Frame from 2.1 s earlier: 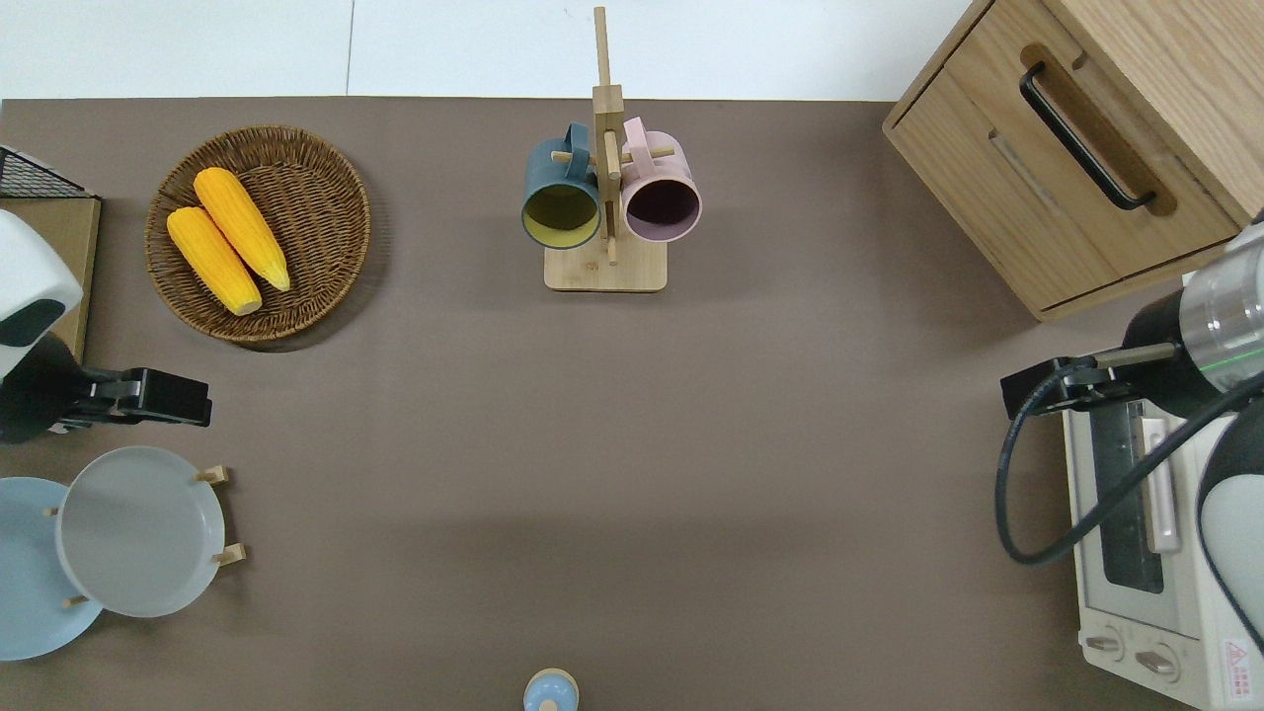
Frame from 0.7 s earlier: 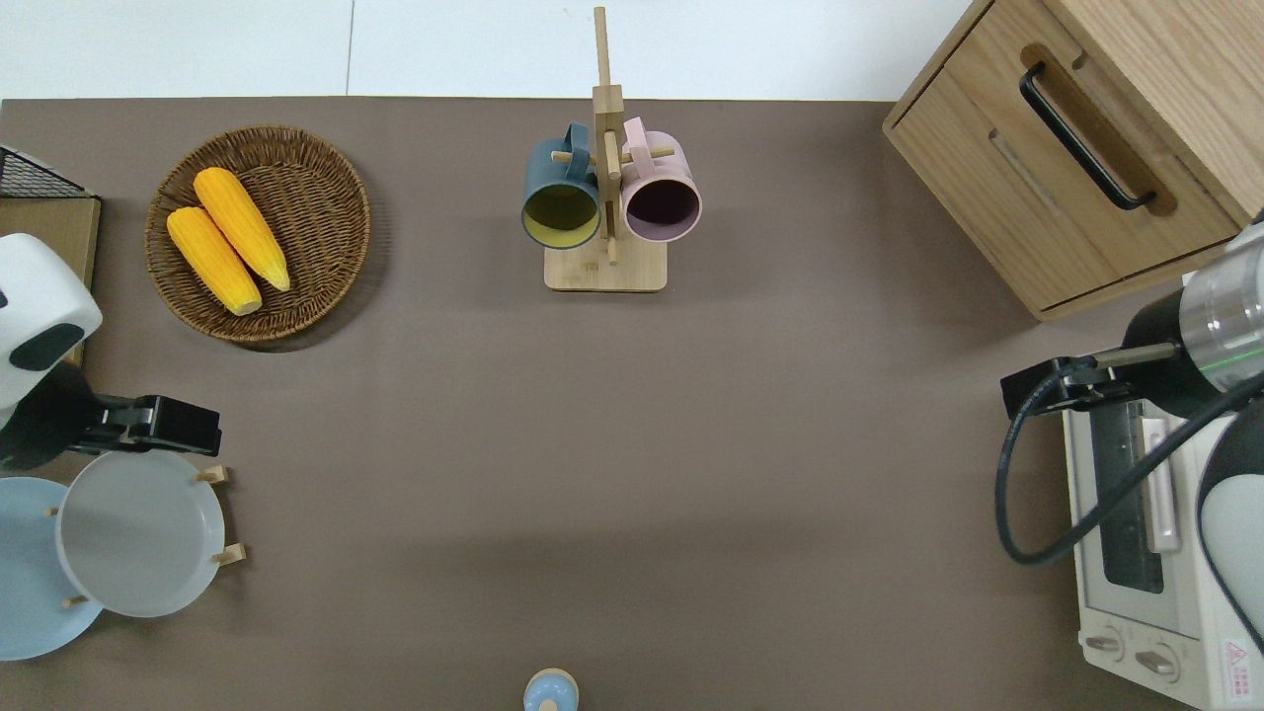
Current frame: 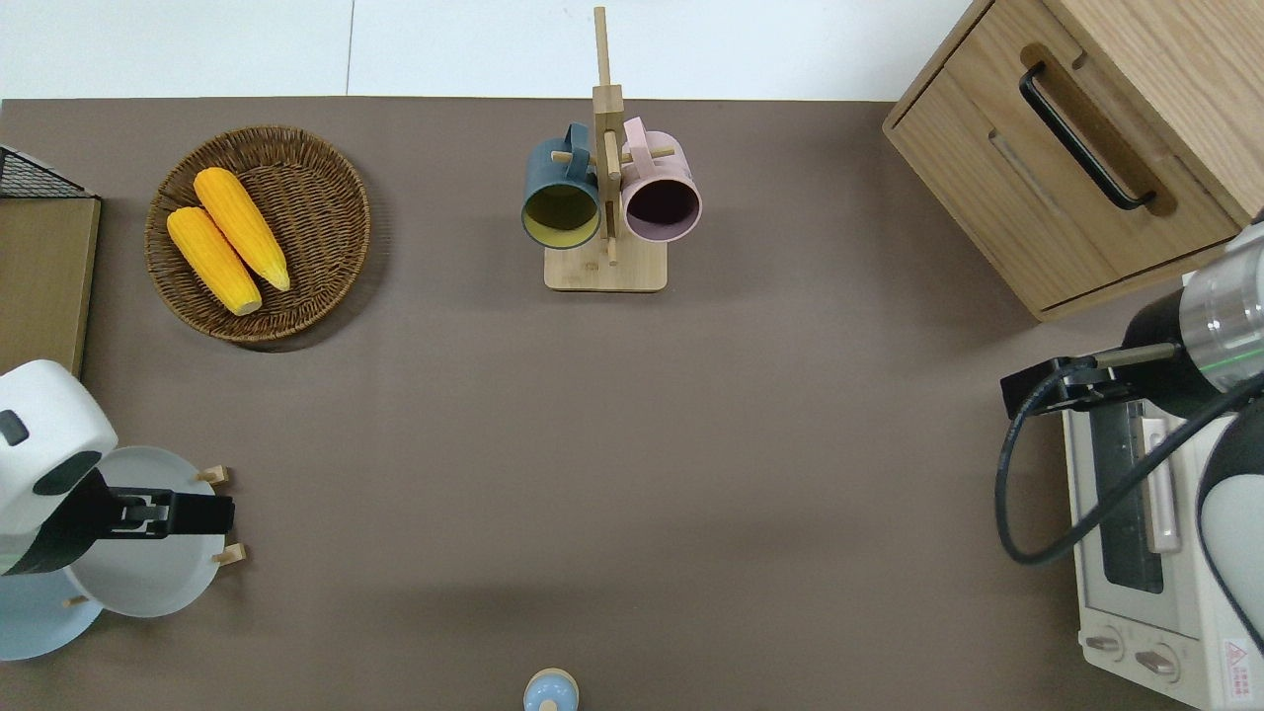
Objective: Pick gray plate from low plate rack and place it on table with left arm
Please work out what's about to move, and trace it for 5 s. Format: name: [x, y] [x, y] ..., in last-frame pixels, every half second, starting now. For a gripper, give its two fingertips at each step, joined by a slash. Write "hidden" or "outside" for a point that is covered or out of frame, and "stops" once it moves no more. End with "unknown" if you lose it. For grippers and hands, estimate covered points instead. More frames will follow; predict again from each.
gray plate: [140, 531] [140, 531] [140, 531] [140, 531] [140, 531] [140, 531] [140, 531] [136, 528] [128, 521] [119, 514] [121, 506]
left gripper: [233, 515]/[231, 511] [179, 504]/[177, 499] [158, 502]/[155, 495] [140, 501]/[136, 493] [140, 513]/[137, 507] [140, 525]/[138, 520] [134, 527]/[130, 521] [110, 524]/[108, 520] [93, 517]/[90, 512] [76, 510]/[73, 504] [72, 503]/[67, 497]

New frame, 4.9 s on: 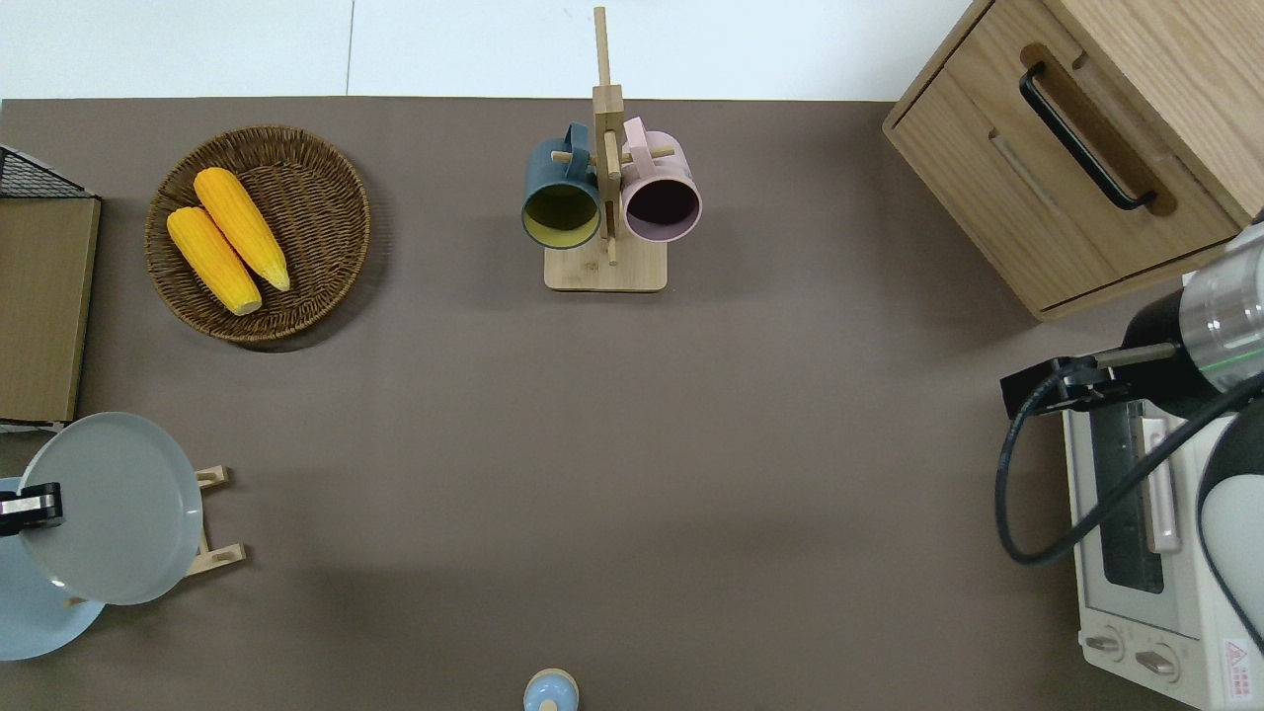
gray plate: [111, 508] [195, 496] [300, 489] [321, 492] [353, 504] [357, 506] [368, 503] stops
left gripper: [61, 504]/[57, 498] [146, 499]/[137, 491] [252, 484]/[241, 476] [274, 486]/[262, 478] [309, 498]/[301, 492] [317, 500]/[322, 495] [321, 498]/[327, 494] [310, 484]/[310, 478] [292, 465]/[284, 457] [256, 443]/[249, 433] [221, 421]/[215, 409]

